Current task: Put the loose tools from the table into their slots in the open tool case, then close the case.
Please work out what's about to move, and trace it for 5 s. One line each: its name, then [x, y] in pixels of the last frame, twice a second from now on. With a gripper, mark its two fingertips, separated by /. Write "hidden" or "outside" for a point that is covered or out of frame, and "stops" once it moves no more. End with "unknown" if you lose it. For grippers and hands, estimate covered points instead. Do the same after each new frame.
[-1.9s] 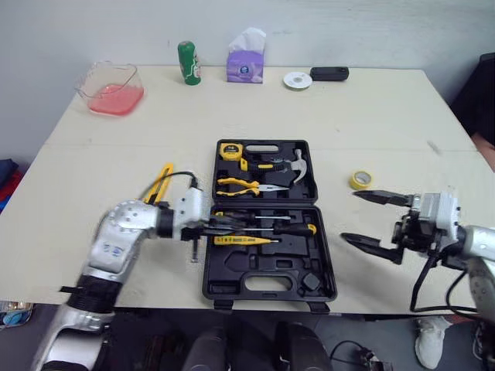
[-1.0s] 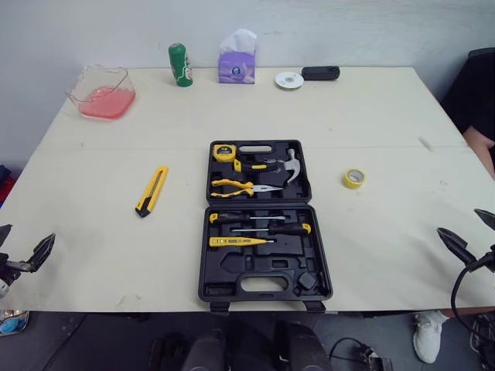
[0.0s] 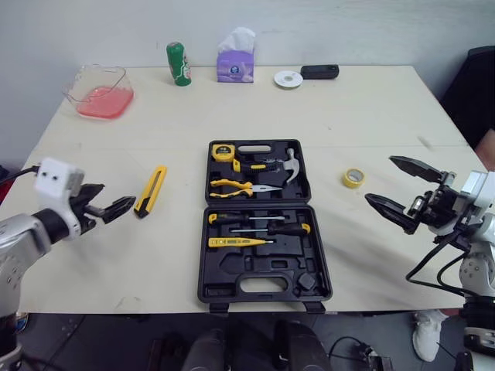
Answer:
yellow utility knife: [151, 191] [154, 189] [155, 190] [168, 181] [186, 165] [210, 197] [234, 229] [258, 261] [259, 263] stops
yellow tape roll: [353, 178] [356, 179] [355, 179] [358, 180] [362, 181] stops
left gripper: [104, 185]/[136, 197] [140, 183]/[166, 191] [154, 190]/[168, 195] [165, 183]/[174, 190] [179, 165]/[190, 180] [199, 196]/[209, 210] [218, 227]/[228, 240] [238, 257]/[247, 271] [251, 255]/[257, 265] [264, 253]/[266, 260] [270, 254]/[269, 259]
right gripper: [389, 157]/[364, 196] [351, 169]/[338, 215] [336, 172]/[326, 219] [339, 177]/[329, 224] [350, 189]/[340, 234] [355, 198]/[346, 244] [360, 208]/[352, 255] [364, 218]/[358, 265] [366, 219]/[360, 265] [368, 220]/[362, 265] [372, 222]/[365, 267]

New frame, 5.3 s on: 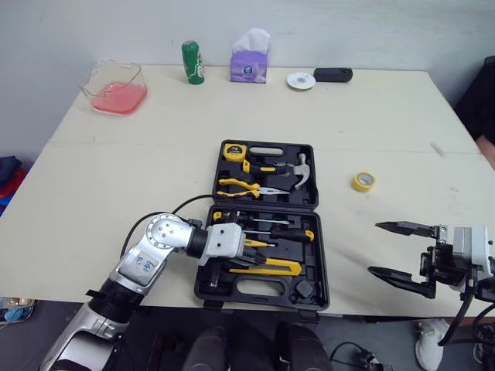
yellow tape roll: [364, 182] [361, 183] [357, 182] [353, 180] [351, 178] [350, 177] [350, 176] [350, 177] [351, 177] [350, 179] [342, 183]
left gripper: [266, 258]/[265, 263] [266, 259]/[264, 264] [221, 246]/[226, 255] [118, 208]/[139, 227] [55, 202]/[86, 223] [102, 175]/[129, 203] [188, 167]/[204, 205] [213, 173]/[227, 216] [223, 182]/[236, 227] [230, 184]/[242, 232] [232, 196]/[237, 253]
right gripper: [375, 224]/[368, 269] [372, 223]/[364, 267] [393, 206]/[378, 246] [461, 181]/[430, 211] [493, 170]/[457, 194] [448, 151]/[417, 175] [384, 158]/[370, 186] [362, 166]/[354, 195] [350, 171]/[346, 201] [347, 177]/[344, 193] [342, 185]/[340, 195]

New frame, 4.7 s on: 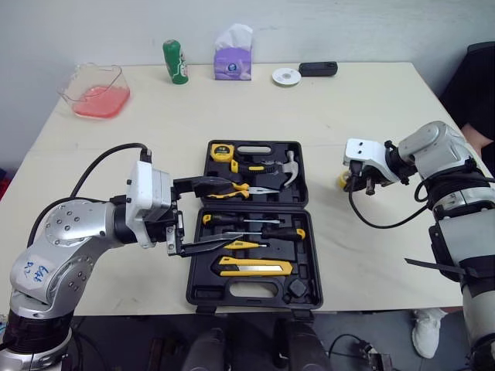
yellow tape roll: [349, 180] [324, 204] [304, 257] [303, 283] [303, 285] [302, 281] [302, 280] [303, 282] [306, 286] stops
left gripper: [233, 185]/[244, 234] [228, 206]/[230, 260] [223, 233]/[223, 287] [224, 252]/[222, 306] [224, 256]/[220, 311] [220, 257]/[218, 311] stops
right gripper: [346, 179]/[344, 189] [327, 206]/[324, 216] [308, 259]/[308, 272] [306, 284]/[308, 297] [305, 285]/[308, 299] [301, 277]/[317, 302] [299, 277]/[317, 308] [301, 281]/[315, 310] [309, 287]/[314, 307] [309, 289]/[312, 304] [307, 287]/[311, 302]

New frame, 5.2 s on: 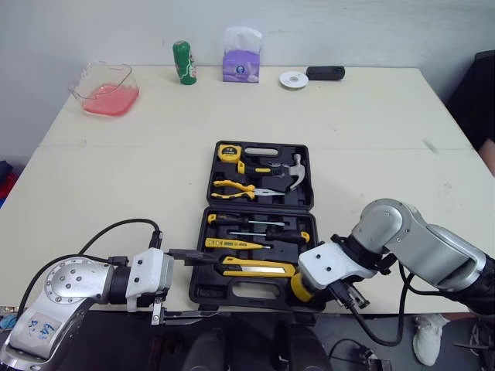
left gripper: [220, 260]/[219, 313] [219, 260]/[218, 314] [214, 250]/[217, 304] [214, 243]/[215, 294] [214, 244]/[215, 295] [207, 238]/[208, 287] [176, 202]/[184, 232] [190, 206]/[190, 209] [198, 207]/[198, 210] [207, 208]/[207, 212] [211, 199]/[210, 203]
right gripper: [307, 287]/[311, 301] [300, 289]/[322, 315] [312, 269]/[327, 298] [295, 284]/[295, 290] [291, 286]/[292, 291] [291, 286]/[292, 291] [321, 241]/[321, 245] [320, 208]/[320, 212] [314, 207]/[314, 211] [307, 206]/[307, 211] [308, 199]/[308, 204]

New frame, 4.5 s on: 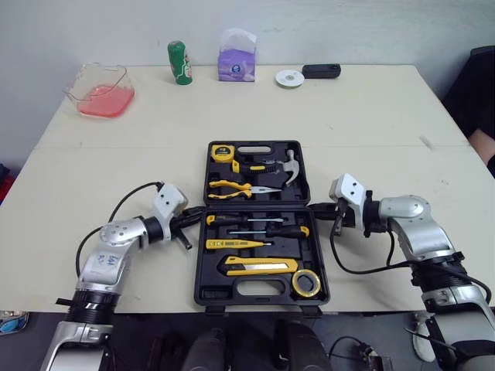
yellow utility knife: [258, 265] [258, 265] [259, 265] [259, 264] [259, 264] [257, 259] [255, 249] [250, 231] [247, 228] hidden hidden
yellow tape roll: [306, 283] [307, 283] [307, 283] [308, 283] [308, 282] [306, 278] [301, 267] [293, 249] [288, 247] hidden hidden
black tool case: [260, 226] [260, 226] [261, 225] [261, 225] [261, 225] [260, 219] [258, 204] [255, 174] [252, 193] [253, 220] [253, 220]
left gripper: [207, 208]/[207, 212] [211, 199]/[210, 203] [215, 190]/[213, 195] [219, 181]/[217, 186] [218, 181]/[216, 186] [217, 178]/[215, 183] [215, 168]/[213, 174] [208, 151]/[207, 156] [201, 163]/[203, 169] [161, 189]/[176, 204] [174, 196]/[183, 208]
right gripper: [307, 206]/[307, 211] [308, 199]/[308, 204] [310, 192]/[310, 198] [311, 185]/[311, 191] [306, 185]/[307, 190] [303, 181]/[305, 186] [303, 170]/[304, 176] [304, 155]/[303, 160] [313, 173]/[310, 178] [335, 197]/[323, 224] [326, 202]/[318, 221]

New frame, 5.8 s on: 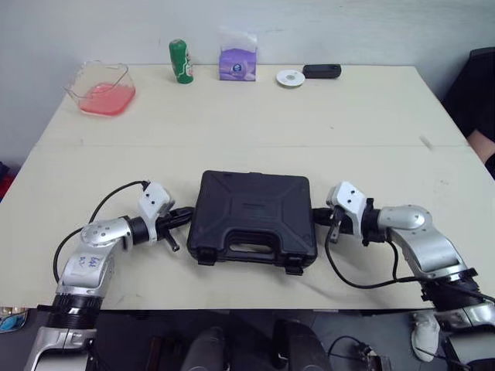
black tool case: [252, 220] [253, 216] [251, 212] [250, 212] [258, 209] [261, 209] [264, 209] [263, 210] [261, 213] [257, 213] [254, 213]
left gripper: [195, 209]/[195, 213] [183, 207]/[183, 211] [164, 181]/[165, 184] [191, 179]/[192, 182] [191, 200]/[192, 205] [214, 188]/[215, 191] [279, 170]/[280, 173] [318, 188]/[318, 191] [317, 197]/[316, 201] [313, 196]/[313, 200] [309, 196]/[309, 200]
right gripper: [311, 211]/[311, 216] [315, 210]/[316, 214] [331, 228]/[331, 232] [300, 241]/[300, 245] [299, 227]/[299, 231] [312, 228]/[312, 231] [333, 230]/[332, 233] [331, 228]/[330, 232] [322, 221]/[320, 225] [317, 214]/[316, 218] [316, 209]/[315, 213]

